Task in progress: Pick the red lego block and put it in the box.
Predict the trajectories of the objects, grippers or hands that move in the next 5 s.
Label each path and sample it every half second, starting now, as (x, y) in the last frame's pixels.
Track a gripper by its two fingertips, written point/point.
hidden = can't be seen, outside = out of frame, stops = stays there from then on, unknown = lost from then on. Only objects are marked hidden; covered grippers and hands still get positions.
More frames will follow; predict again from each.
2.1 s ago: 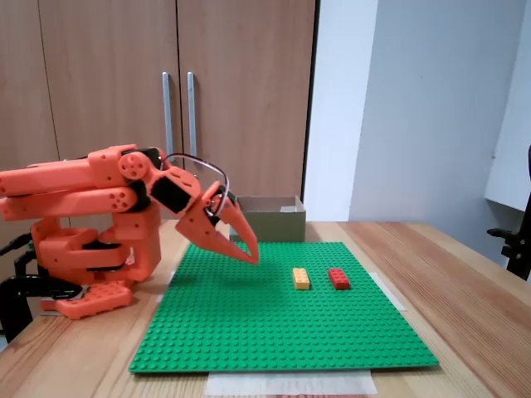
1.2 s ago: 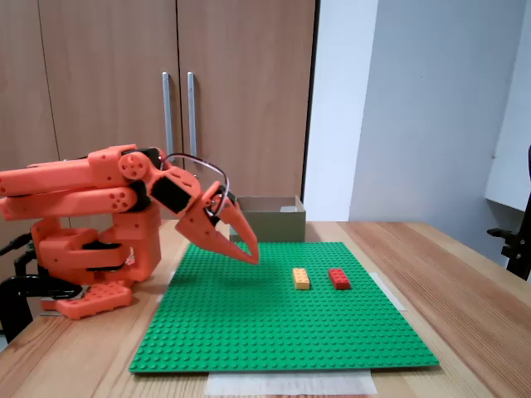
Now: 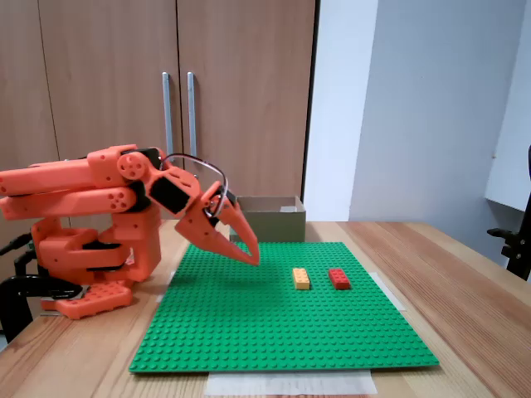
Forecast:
gripper: (254, 273)/(254, 273) (254, 273)/(254, 273) (252, 255)/(252, 255) (272, 218)/(275, 216) (288, 237)/(328, 219) (297, 259)/(347, 244) (314, 263)/(355, 250) (316, 272)/(357, 263) (321, 276)/(358, 268) (323, 278)/(356, 273) (325, 282)/(357, 277)

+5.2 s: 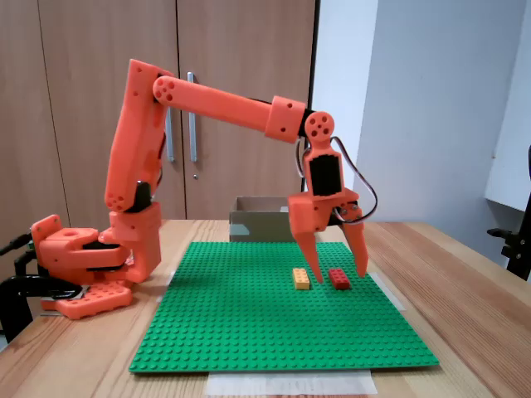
gripper: (326, 284)/(358, 279) (326, 285)/(357, 281) (324, 290)/(354, 286) (325, 292)/(354, 288) (321, 286)/(348, 283) (319, 287)/(346, 283) (317, 290)/(343, 287) (317, 292)/(344, 289) (319, 293)/(346, 290) (322, 287)/(349, 284) (324, 275)/(349, 270)

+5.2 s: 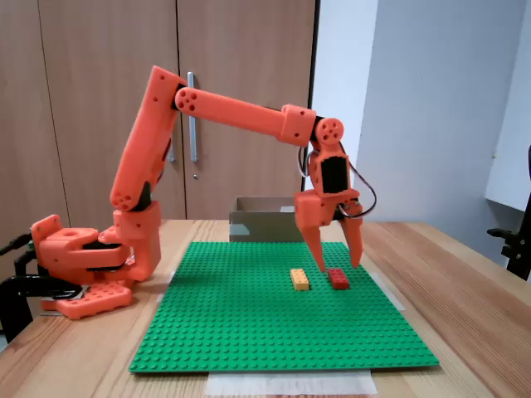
red lego block: (338, 279) (338, 279) (332, 257) (323, 222) (314, 187) (259, 163) (262, 179) (270, 206) (269, 222) hidden hidden
gripper: (327, 273)/(351, 269) (331, 282)/(354, 279) (332, 284)/(343, 282) (333, 280)/(342, 278) (312, 188)/(319, 184) (259, 165)/(263, 161) (260, 181)/(264, 178) (269, 209)/(273, 206) (268, 226)/(272, 223) (270, 223)/(276, 216) (274, 181)/(283, 171)

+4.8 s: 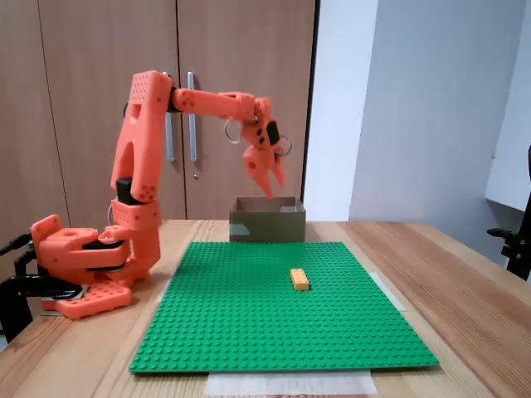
gripper: (270, 209)/(280, 200) (291, 143)/(298, 133) (295, 167)/(295, 167) (272, 230)/(272, 230) (257, 265)/(257, 265) stops

